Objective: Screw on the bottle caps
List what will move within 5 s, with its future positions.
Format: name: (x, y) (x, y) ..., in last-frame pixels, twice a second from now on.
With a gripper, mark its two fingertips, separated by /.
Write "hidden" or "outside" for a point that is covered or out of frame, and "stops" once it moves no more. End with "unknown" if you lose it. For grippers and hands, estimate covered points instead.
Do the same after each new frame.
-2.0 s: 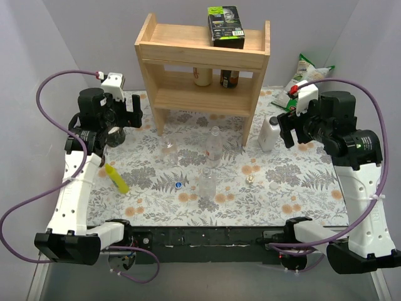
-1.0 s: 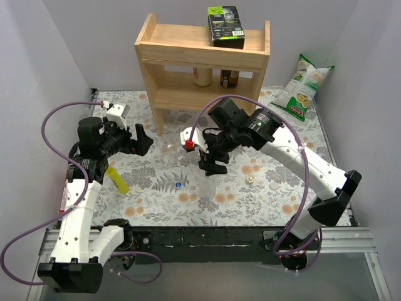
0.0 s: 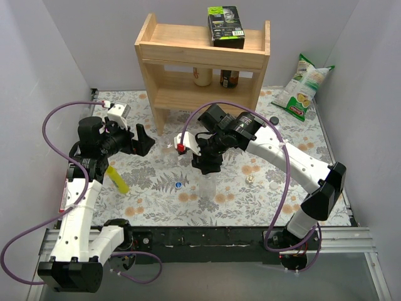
clear plastic bottle: (207, 184) (207, 184) (206, 184) (206, 184) (206, 183) (202, 180) (192, 176) (192, 175) (193, 174) (175, 160) (122, 122)
robot's left gripper: (134, 134)/(155, 140) (135, 135)/(156, 140) (136, 134)/(156, 140) (137, 134)/(157, 140) (137, 134)/(157, 140) (159, 156)/(171, 170) (186, 173)/(190, 194) (198, 176)/(200, 196) (200, 180)/(201, 192) (187, 170)/(190, 180) (133, 126)/(144, 131)
robot's right gripper: (203, 174)/(201, 161) (204, 175)/(202, 162) (206, 177)/(203, 163) (206, 178)/(204, 166) (205, 177)/(203, 168) (201, 171)/(200, 165) (196, 166)/(195, 159) (195, 166)/(193, 159) (194, 165)/(193, 158) (202, 155)/(203, 126) (194, 174)/(189, 156)

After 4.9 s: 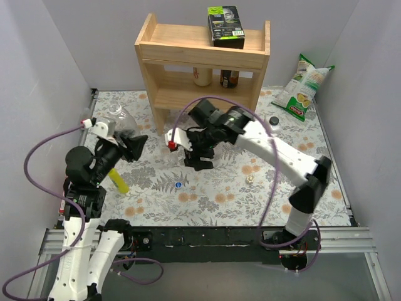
clear plastic bottle: (124, 123) (105, 118) (108, 117) (108, 118) (110, 118) (122, 120) (164, 150) (192, 187) (195, 189) stops
robot's left gripper: (137, 131)/(148, 135) (120, 124)/(131, 127) (123, 125)/(133, 128) (124, 126)/(134, 129) (126, 127)/(136, 130) (136, 128)/(145, 133) (172, 155)/(177, 164) (198, 191)/(198, 202) stops
robot's right gripper: (196, 170)/(192, 151) (189, 189)/(183, 177) (184, 190)/(180, 180) (181, 191)/(177, 181) (180, 190)/(178, 183) (181, 186)/(178, 180) (217, 185)/(213, 177) (215, 175)/(212, 166) (206, 180)/(203, 172) (205, 185)/(200, 178) (205, 187)/(199, 180)

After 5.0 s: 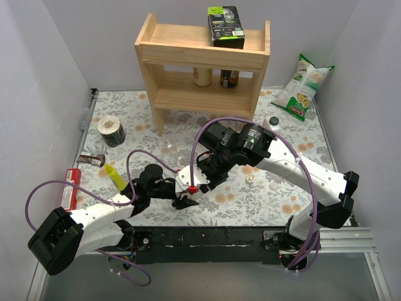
robot's left gripper: (199, 191)/(199, 203) (196, 193)/(197, 204) (194, 194)/(195, 205) (191, 194)/(193, 204) (189, 192)/(191, 202) (188, 191)/(191, 201) (192, 186)/(195, 197) (196, 194)/(196, 205) (196, 197)/(196, 208) (196, 197)/(196, 208) (189, 189)/(192, 200)
robot's right gripper: (205, 187)/(199, 180) (206, 187)/(201, 180) (207, 189)/(202, 182) (205, 188)/(201, 181) (202, 189)/(200, 181) (201, 187)/(200, 180) (200, 193)/(195, 172) (215, 191)/(205, 170) (208, 189)/(198, 176) (207, 191)/(200, 185) (199, 183)/(196, 176)

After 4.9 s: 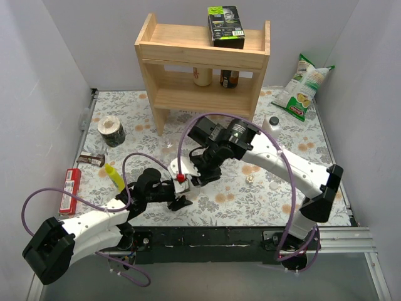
clear plastic bottle: (191, 190) (187, 181) (187, 176) (191, 177) (192, 169) (191, 166) (191, 164) (187, 159) (188, 165) (190, 163) (186, 157)
blue bottle cap: hidden hidden hidden (198, 162) (197, 151) (196, 147) (194, 145) (188, 138) (194, 145) (194, 142) (188, 135)
robot's left gripper: (191, 191)/(193, 202) (183, 184)/(188, 193) (181, 183)/(187, 192) (192, 185)/(196, 194) (200, 178)/(204, 187) (199, 179)/(202, 187) (198, 178)/(202, 186) (195, 171)/(199, 178) (195, 175)/(198, 183) (196, 174)/(200, 182) (192, 167)/(197, 173)
robot's right gripper: (201, 185)/(197, 178) (194, 174)/(194, 168) (191, 168)/(193, 163) (194, 162)/(195, 141) (194, 169)/(193, 145) (192, 168)/(190, 142) (192, 168)/(191, 143) (200, 169)/(200, 146) (192, 156)/(191, 134) (192, 162)/(190, 140) (200, 165)/(199, 142)

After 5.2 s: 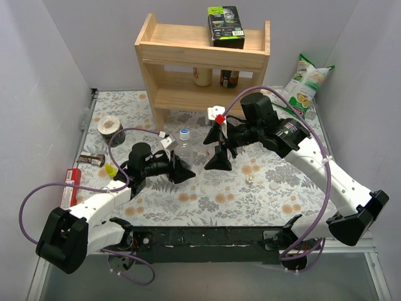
clear plastic bottle: (184, 155) (189, 164) (191, 162) (191, 161) (190, 165) (190, 169) (190, 171) (189, 172) (189, 172) (190, 170) (190, 168)
blue bottle cap: (184, 132) (195, 144) (198, 141) (200, 141) hidden hidden hidden hidden hidden hidden hidden
robot's left gripper: (191, 168)/(196, 174) (194, 173)/(197, 182) (196, 173)/(199, 180) (193, 169)/(196, 177) (188, 175)/(189, 185) (188, 178)/(188, 189) (188, 178)/(188, 189) (187, 178)/(187, 189) (187, 179)/(187, 189) (187, 178)/(187, 188) (183, 172)/(187, 183)
robot's right gripper: (204, 166)/(203, 143) (193, 159)/(192, 137) (191, 160)/(189, 138) (201, 157)/(204, 135) (212, 170)/(204, 150) (210, 174)/(202, 157) (207, 177)/(200, 165) (206, 175)/(199, 164) (206, 175)/(201, 164) (206, 175)/(202, 164) (201, 166)/(201, 159)

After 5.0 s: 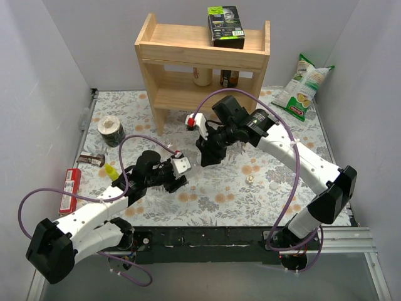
clear plastic bottle: (190, 168) (189, 170) (190, 173) (189, 171) (187, 162) (185, 157) (191, 162) (218, 167) (249, 153) (257, 146) (255, 148)
blue bottle cap: hidden (200, 155) (200, 157) (199, 155) (195, 145) (190, 138) (195, 141) (224, 147) (255, 135) hidden hidden
robot's left gripper: (182, 171)/(187, 181) (187, 174)/(191, 184) (190, 179)/(193, 189) (190, 176)/(193, 187) (188, 170)/(193, 179) (183, 164)/(190, 171) (187, 164)/(198, 179) (186, 168)/(196, 188) (187, 169)/(197, 187) (186, 166)/(198, 183) (186, 167)/(198, 183)
robot's right gripper: (201, 165)/(202, 158) (204, 158)/(203, 145) (199, 157)/(197, 143) (200, 159)/(197, 150) (196, 152)/(196, 145) (189, 141)/(191, 135) (192, 143)/(193, 136) (222, 154)/(222, 146) (262, 140)/(266, 134) (259, 131)/(263, 125) (257, 134)/(261, 128)

